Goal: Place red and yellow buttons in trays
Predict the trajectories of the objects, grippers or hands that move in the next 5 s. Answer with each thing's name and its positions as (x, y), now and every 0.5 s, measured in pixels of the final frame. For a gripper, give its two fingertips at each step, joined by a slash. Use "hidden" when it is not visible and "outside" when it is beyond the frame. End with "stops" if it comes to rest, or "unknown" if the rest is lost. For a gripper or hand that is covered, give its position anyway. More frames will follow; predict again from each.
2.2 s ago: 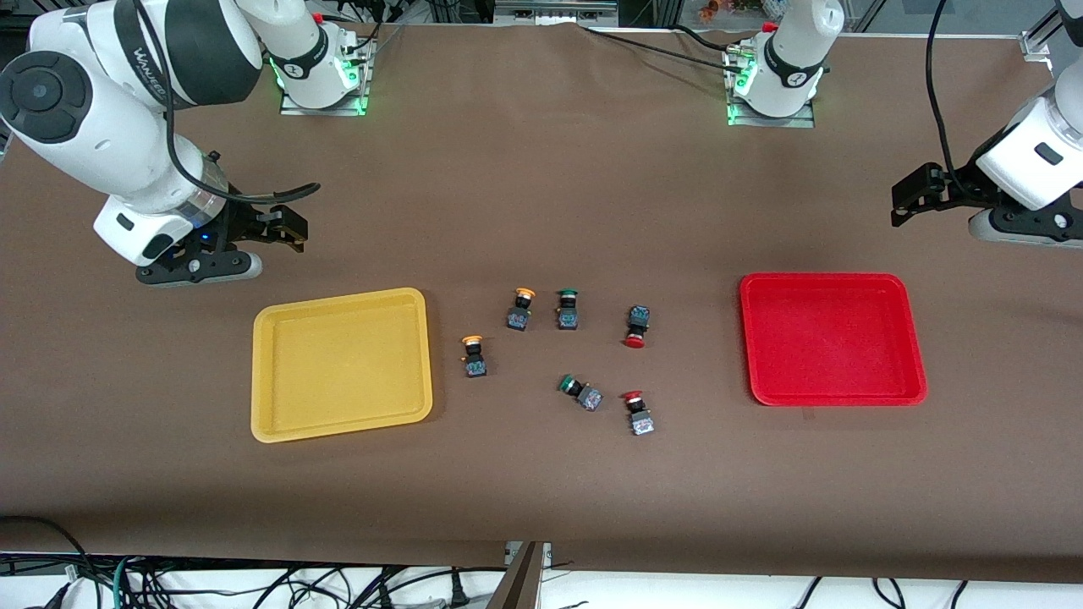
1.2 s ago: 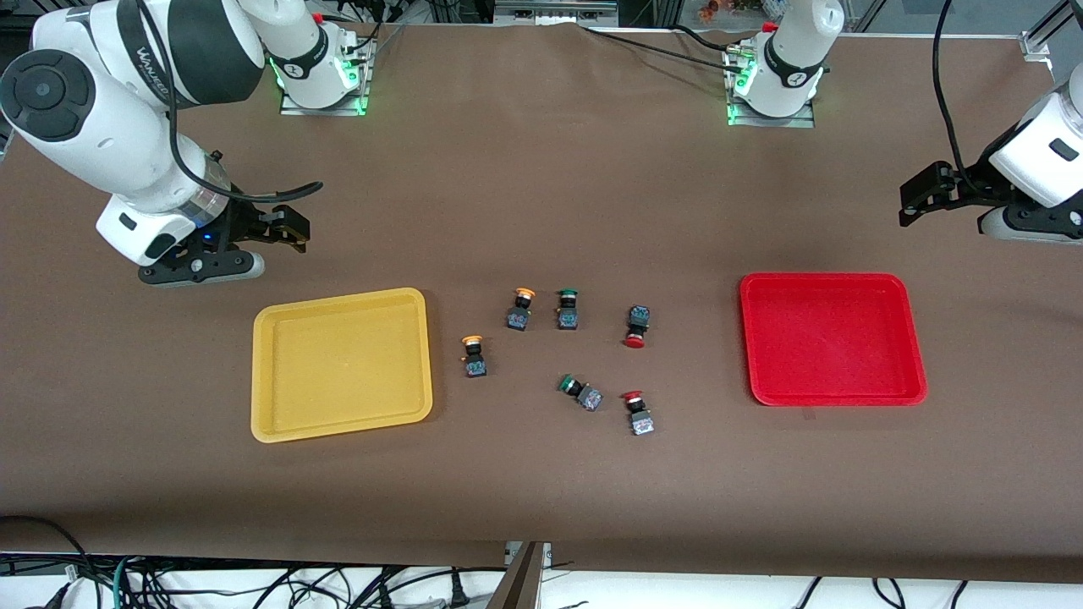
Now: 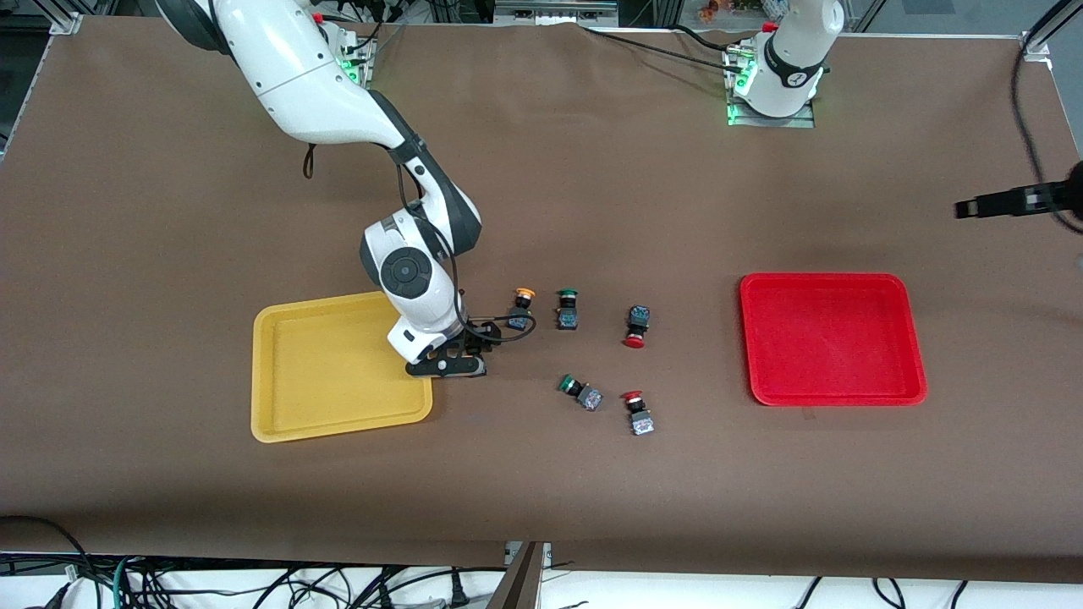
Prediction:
yellow-capped push button: (474, 355) (469, 353) (427, 358) (349, 376) hidden (345, 376) (345, 376) (345, 376) hidden hidden hidden
yellow-capped push button: (520, 310) (520, 310) (520, 310) (520, 310) (520, 310) (520, 310) (520, 310) (502, 316) (436, 339) (392, 355) (394, 354)
red-capped push button: (636, 326) (636, 326) (636, 326) (636, 326) hidden hidden hidden hidden hidden (829, 328) (824, 328)
robot's left gripper: (957, 210)/(1008, 203) (853, 256)/(907, 241) (726, 332)/(775, 315) (613, 313)/(659, 311) (615, 312)/(659, 320) (622, 314)/(655, 320) (633, 322)/(652, 323) (710, 319)/(732, 318) (824, 326)/(844, 320) (811, 322)/(841, 314) (782, 354)/(827, 340)
robot's right gripper: (446, 349)/(488, 346) (461, 353)/(482, 352) (420, 351)/(437, 348) (335, 369)/(360, 364) (399, 336)/(440, 339) (486, 295)/(523, 307) (514, 291)/(546, 303) (509, 299)/(526, 304) (405, 329)/(425, 330) (378, 339)/(412, 340) (366, 335)/(413, 335)

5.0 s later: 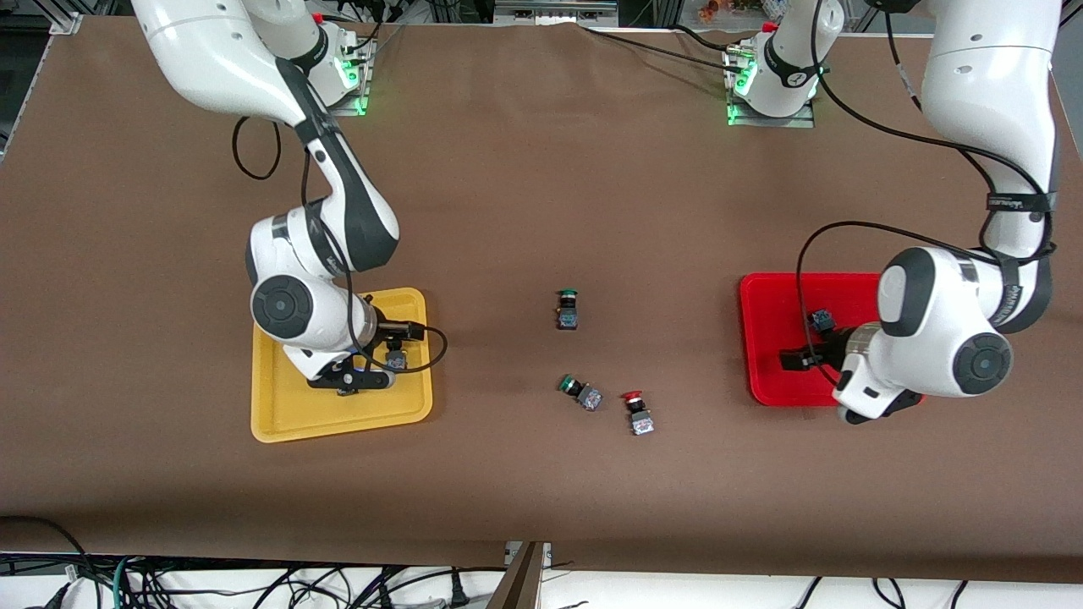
red-capped push button: (638, 413) (638, 413) (638, 413) (636, 414) (633, 418) (668, 403) (736, 359) (786, 333) (798, 336) stops
robot's left gripper: (780, 355)/(824, 341) (711, 418)/(752, 396) (644, 437)/(684, 420) (615, 425)/(655, 413) (618, 419)/(637, 414) (656, 422)/(675, 415) (725, 352)/(746, 347) (780, 316)/(801, 310) (787, 337)/(811, 331) (803, 352)/(850, 337) (867, 359)/(914, 337)
robot's right gripper: (366, 334)/(413, 335) (325, 288)/(381, 287) (254, 237)/(314, 233) (230, 232)/(291, 226) (215, 233)/(275, 227) stops

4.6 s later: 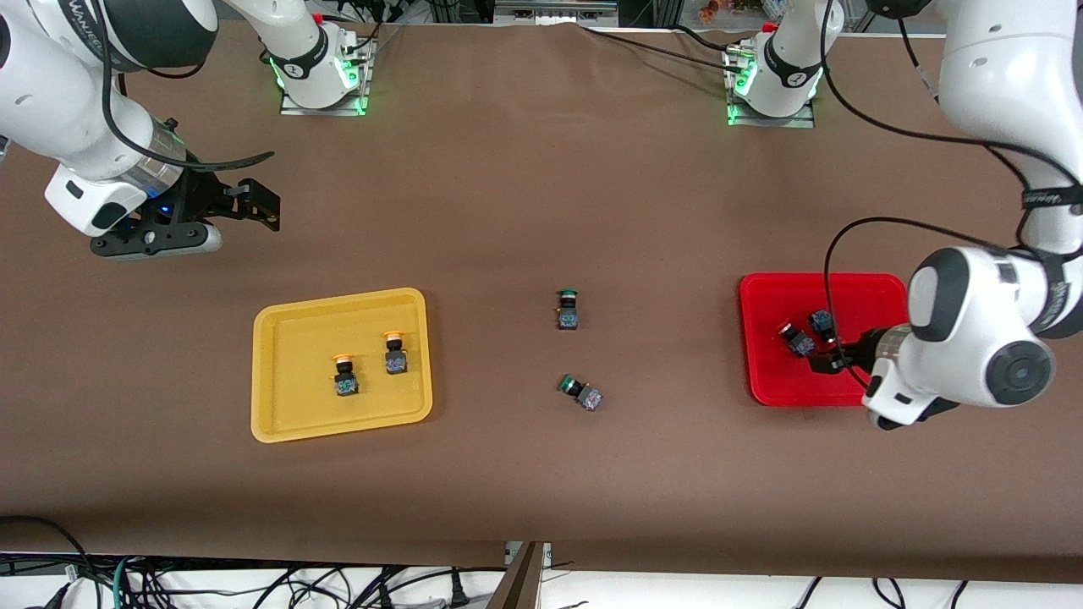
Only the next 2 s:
robot's left gripper: (812, 354)/(860, 338) (901, 356)/(949, 334) (939, 308)/(1002, 305) (950, 288)/(1027, 289) (925, 226)/(997, 226)

